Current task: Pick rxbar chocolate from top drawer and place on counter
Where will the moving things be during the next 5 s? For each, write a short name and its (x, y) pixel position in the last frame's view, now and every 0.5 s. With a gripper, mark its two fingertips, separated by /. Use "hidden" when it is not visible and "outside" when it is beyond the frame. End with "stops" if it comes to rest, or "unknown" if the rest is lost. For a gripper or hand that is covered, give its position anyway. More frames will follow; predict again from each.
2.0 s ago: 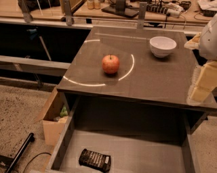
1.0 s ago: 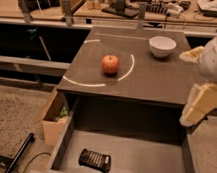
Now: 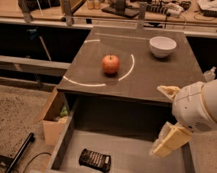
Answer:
white robot gripper with yellow fingers: (158, 88)/(152, 154) (155, 99)/(146, 162) (142, 123)/(131, 172) (129, 132)/(112, 172) (120, 128)/(101, 172) (116, 123)/(95, 169) (113, 122)/(91, 169) (111, 122)/(88, 166) (109, 123)/(87, 166) (108, 126)/(88, 170) (106, 128)/(87, 172)

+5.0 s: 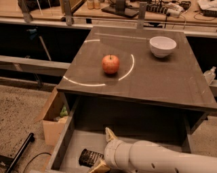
black rxbar chocolate bar: (95, 160) (96, 158) (96, 155) (98, 151) (101, 143) (104, 134) (106, 126) (115, 112) (123, 92) (128, 74) (131, 66)
gray wooden drawer: (124, 145) (124, 143) (125, 141) (125, 139) stops
white robot gripper with yellow fingers: (106, 128)/(87, 172) (103, 134)/(88, 168) (100, 139)/(89, 162) (96, 143)/(92, 154) (96, 139)/(95, 143) (99, 130)/(98, 134) (102, 122)/(101, 126) (110, 108)/(109, 113) (117, 87)/(116, 91) (122, 69)/(122, 73) (125, 60)/(124, 64)

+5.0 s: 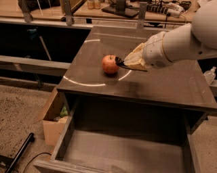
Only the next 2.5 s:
black rxbar chocolate bar: (131, 66) (135, 67) (140, 69) (142, 71) (143, 73) (143, 73)
white robot gripper with yellow fingers: (125, 60)/(124, 64) (129, 62)/(129, 66) (133, 64)/(133, 68) (138, 64)/(136, 72) (142, 61)/(136, 80) (161, 53)/(141, 85)

